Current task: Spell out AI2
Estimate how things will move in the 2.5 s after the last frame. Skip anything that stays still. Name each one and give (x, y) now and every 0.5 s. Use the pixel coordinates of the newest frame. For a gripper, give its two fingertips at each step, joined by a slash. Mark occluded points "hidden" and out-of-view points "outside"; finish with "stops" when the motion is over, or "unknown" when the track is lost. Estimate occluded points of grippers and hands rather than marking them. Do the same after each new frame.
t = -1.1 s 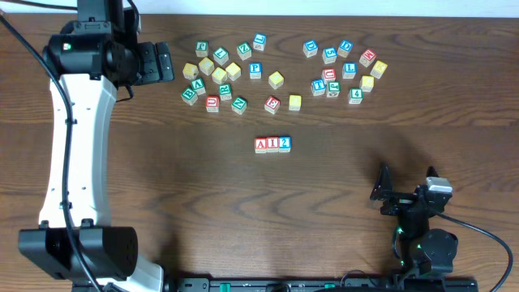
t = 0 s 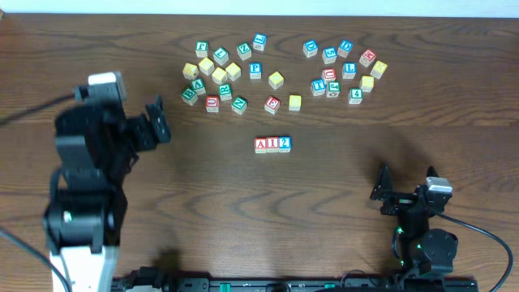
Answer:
robot's left gripper: (114, 95)/(164, 92) (119, 128)/(168, 129) (127, 153)/(175, 156) (133, 161)/(178, 164) stops

